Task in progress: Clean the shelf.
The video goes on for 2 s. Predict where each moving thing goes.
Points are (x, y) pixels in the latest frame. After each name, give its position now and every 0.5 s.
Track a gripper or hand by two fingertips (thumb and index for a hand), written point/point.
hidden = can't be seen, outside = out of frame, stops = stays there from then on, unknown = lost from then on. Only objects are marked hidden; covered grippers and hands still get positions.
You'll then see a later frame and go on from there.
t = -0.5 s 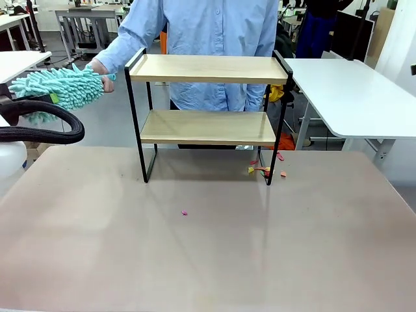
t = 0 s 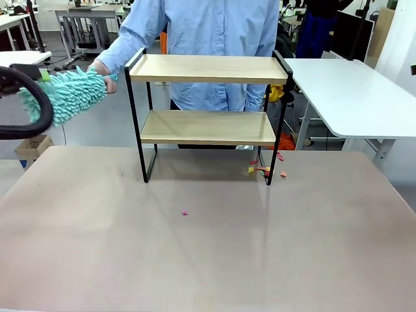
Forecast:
teal microfiber duster: (67, 94) (71, 96) (79, 97) (102, 102) (135, 112)
human hand: (89, 71)/(100, 86) (95, 71)/(105, 88) (103, 73)/(113, 89) (112, 81)/(120, 94) (121, 92)/(126, 99)
robot's left gripper: (46, 73)/(22, 84) outside outside stops

